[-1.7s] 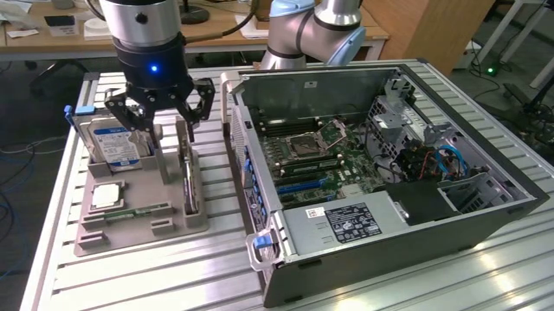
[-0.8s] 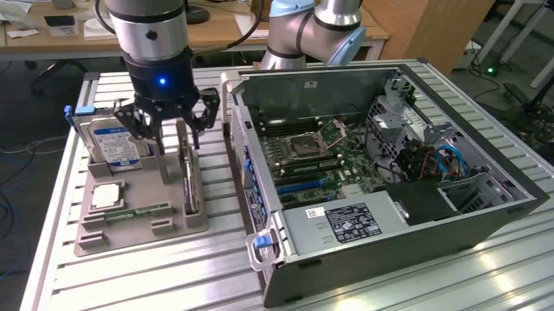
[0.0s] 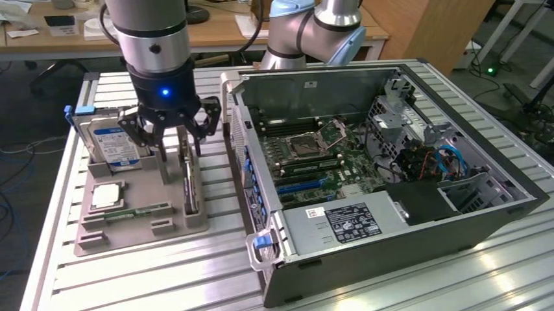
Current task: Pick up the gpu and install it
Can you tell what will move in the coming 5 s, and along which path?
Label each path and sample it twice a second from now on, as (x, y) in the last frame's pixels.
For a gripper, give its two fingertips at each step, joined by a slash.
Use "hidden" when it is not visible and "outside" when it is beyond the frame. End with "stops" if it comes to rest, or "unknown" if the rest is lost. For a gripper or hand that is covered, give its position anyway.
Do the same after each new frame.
gripper: (196, 153)/(166, 159) (197, 156)/(166, 161) (200, 157)/(165, 163) (200, 160)/(166, 166) (201, 163)/(167, 169) (202, 166)/(168, 173) (203, 169)/(170, 175) (204, 172)/(171, 177) (204, 175)/(172, 180) (204, 178)/(173, 183) (205, 181)/(173, 186)

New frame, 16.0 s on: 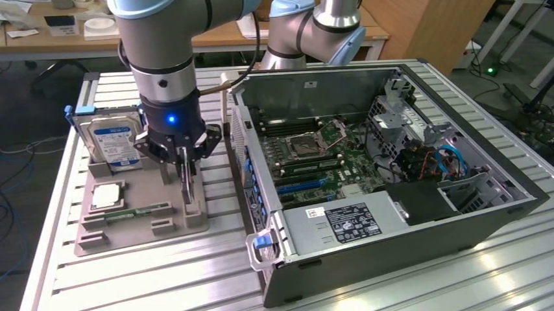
graphics card: (185, 161) (185, 160) (184, 159) (184, 156) (183, 153) (183, 150) (182, 147) (181, 143) (181, 138) (180, 133) (178, 128)
gripper: (192, 173)/(181, 174) (192, 173)/(181, 174) (192, 172)/(181, 173) (192, 169)/(181, 171) (191, 166)/(180, 168) (191, 163)/(179, 164) (190, 160)/(179, 161) (190, 156)/(178, 158) (189, 151)/(177, 153) (188, 146)/(176, 148) (187, 141)/(175, 142)

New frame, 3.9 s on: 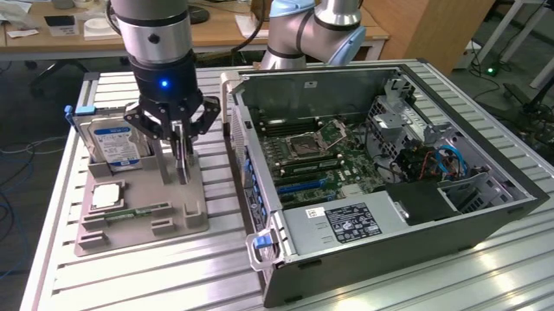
graphics card: (181, 139) (180, 134) (179, 129) (177, 123) (176, 115) (174, 106) (172, 98) (171, 92) stops
gripper: (189, 152)/(177, 153) (188, 147)/(176, 149) (187, 142)/(175, 143) (186, 136)/(174, 137) (185, 127)/(172, 128) (183, 116)/(170, 117) (182, 106)/(168, 107) (180, 98)/(166, 99) stops

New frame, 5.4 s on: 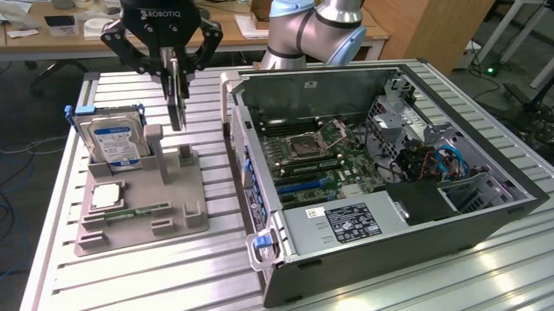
graphics card: (175, 89) (181, 88) (187, 88) (192, 88) (198, 87) (204, 87) (210, 86) (216, 86) (231, 85) (238, 84) (241, 84)
gripper: (184, 97)/(170, 97) (189, 96)/(175, 97) (195, 96)/(181, 97) (200, 95)/(186, 96) (205, 95)/(191, 96) (210, 94)/(197, 95) (215, 94)/(202, 95) (221, 93)/(208, 94) (233, 92)/(221, 93) (240, 92)/(227, 93) (244, 92)/(232, 92)

